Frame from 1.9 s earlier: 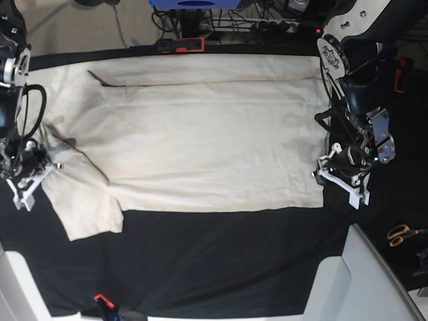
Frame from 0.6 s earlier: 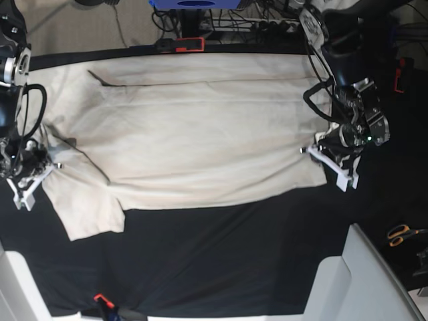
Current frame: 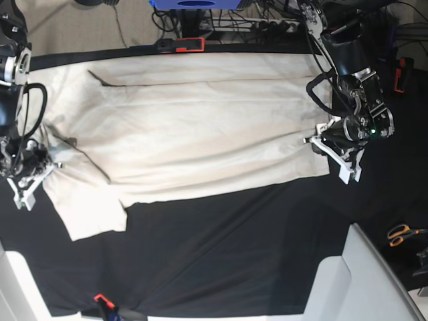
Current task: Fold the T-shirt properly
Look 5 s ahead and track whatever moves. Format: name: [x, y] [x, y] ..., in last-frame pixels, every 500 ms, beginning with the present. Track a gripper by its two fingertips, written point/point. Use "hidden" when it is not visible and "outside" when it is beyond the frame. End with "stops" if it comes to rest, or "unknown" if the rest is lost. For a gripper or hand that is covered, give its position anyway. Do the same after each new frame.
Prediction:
white T-shirt: [171, 130] [171, 130] [171, 130] [171, 130] [171, 130] [171, 130] [171, 131] [172, 133] [172, 135] [171, 138] [170, 140]
robot's left gripper: [323, 145]/[316, 146] [343, 158]/[333, 160] [342, 165]/[333, 168] [337, 166]/[329, 170] [327, 169]/[320, 173] [317, 171]/[316, 171] [318, 172]/[317, 172] [326, 193]/[325, 194] [330, 197]/[330, 198] [330, 197]/[329, 198] [338, 209]/[337, 209]
robot's right gripper: [50, 172]/[48, 172] [50, 172]/[48, 172] [50, 172]/[48, 172] [50, 172]/[48, 172] [50, 172]/[48, 172] [50, 172]/[48, 172] [50, 172]/[48, 172] [45, 192]/[44, 192] [42, 210]/[40, 210] [55, 221]/[54, 221] [44, 227]/[43, 227]

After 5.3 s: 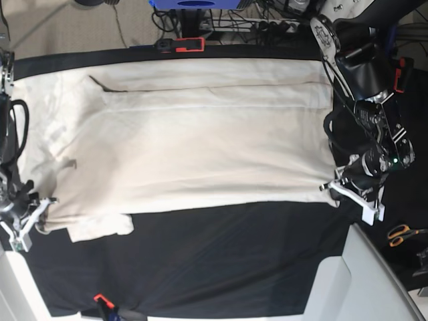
white T-shirt: [170, 142] [171, 139] [171, 138] [169, 132] [167, 125] [167, 117] [167, 115] stops
robot's left gripper: [335, 197]/[334, 198] [342, 194]/[341, 194] [337, 187]/[336, 187] [340, 187]/[339, 187] [333, 164]/[332, 164] [330, 143]/[330, 143] [328, 139]/[328, 139] [322, 131]/[321, 131] [318, 130]/[317, 130] stops
robot's right gripper: [43, 225]/[42, 225] [52, 221]/[51, 221] [50, 220]/[49, 220] [40, 211]/[38, 211] [39, 191]/[38, 191] [32, 172]/[31, 172] [37, 152]/[36, 152] [40, 145]/[33, 148] [31, 188]/[7, 195] [74, 209]/[55, 211] [79, 199]/[60, 202]

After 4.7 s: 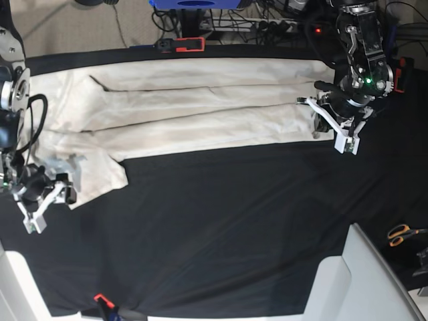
robot's left gripper: [318, 130]/[317, 129] [318, 130]/[317, 130] [319, 130]/[318, 130] [319, 129]/[318, 129] [319, 131]/[318, 130] [318, 129]/[318, 129] [320, 125]/[319, 125] [318, 123]/[318, 123] [314, 117]/[313, 117] stops
robot's right gripper: [74, 205]/[55, 206] [80, 192]/[60, 195] [80, 190]/[61, 192] [72, 191]/[70, 191] [70, 201]/[70, 201] [56, 187]/[55, 187] [50, 152]/[49, 153] [53, 106]/[52, 107] [60, 90]/[59, 90] [63, 108]/[62, 109] [61, 119]/[60, 119]

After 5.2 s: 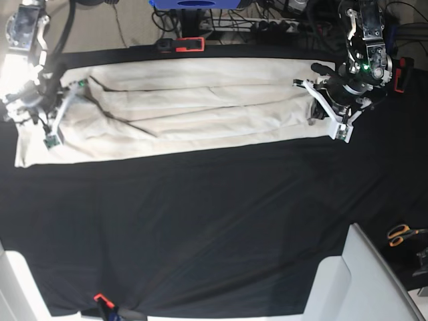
robot's left gripper: [314, 116]/[313, 116] [316, 111]/[315, 110] [332, 127]/[316, 122] [325, 124]/[309, 119] [308, 128]/[308, 128] [301, 119]/[300, 119] [299, 110]/[299, 110] [300, 111]/[300, 111] [306, 115]/[306, 115] [343, 128]/[343, 128] [366, 119]/[343, 117]
robot's right gripper: [63, 118]/[62, 119] [102, 113]/[76, 128] [102, 118]/[76, 134] [38, 162]/[12, 167] [14, 179]/[12, 179] [28, 163]/[27, 163] [25, 165]/[24, 165] [29, 163]/[28, 163] [20, 177]/[19, 177] outside outside

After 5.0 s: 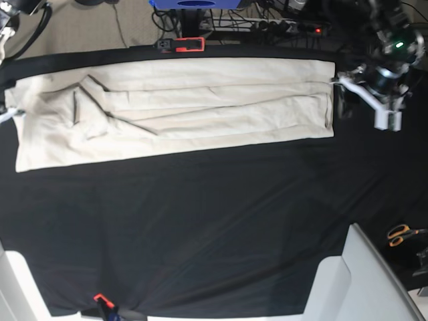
white T-shirt: [169, 109] [169, 109] [169, 109] [169, 109] [169, 109] [169, 109] [169, 109] [164, 109] [151, 109] [134, 111] [125, 111]
robot's left gripper: [366, 119]/[343, 117] [363, 102]/[338, 105] [348, 102]/[324, 106] [340, 104]/[315, 109] [334, 107]/[311, 113] [332, 106]/[310, 113] [319, 102]/[310, 106] [311, 106]/[308, 106] [260, 109]/[257, 108] [204, 116]/[201, 114] [165, 109]/[163, 107]
robot's right gripper: outside [0, 119]/outside [19, 115]/[18, 115] [20, 115]/[18, 115] [20, 115]/[18, 115] [20, 115]/[18, 115] [20, 115]/[18, 115] [20, 115]/[18, 115] [20, 115]/[18, 115] [24, 108]/[23, 108] [24, 108]/[22, 108]

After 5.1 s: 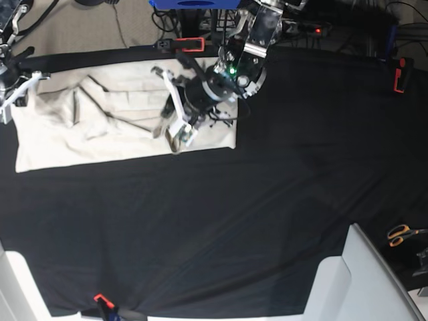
robot's left gripper: [167, 116]/[164, 114] [154, 120]/[151, 118] [154, 119]/[151, 117] [146, 123]/[132, 110] [114, 139]/[93, 115] [179, 137]/[179, 137] [286, 110]/[286, 110] [283, 97]/[283, 97] [284, 98]/[284, 98] [284, 97]/[284, 96] [284, 92]/[284, 92]
robot's right gripper: [24, 108]/[22, 108] [19, 113]/[17, 113] [19, 113]/[18, 113] [20, 113]/[18, 113] [19, 113]/[18, 113] [19, 114]/[18, 114] outside outside outside [9, 134]/[1, 112] outside

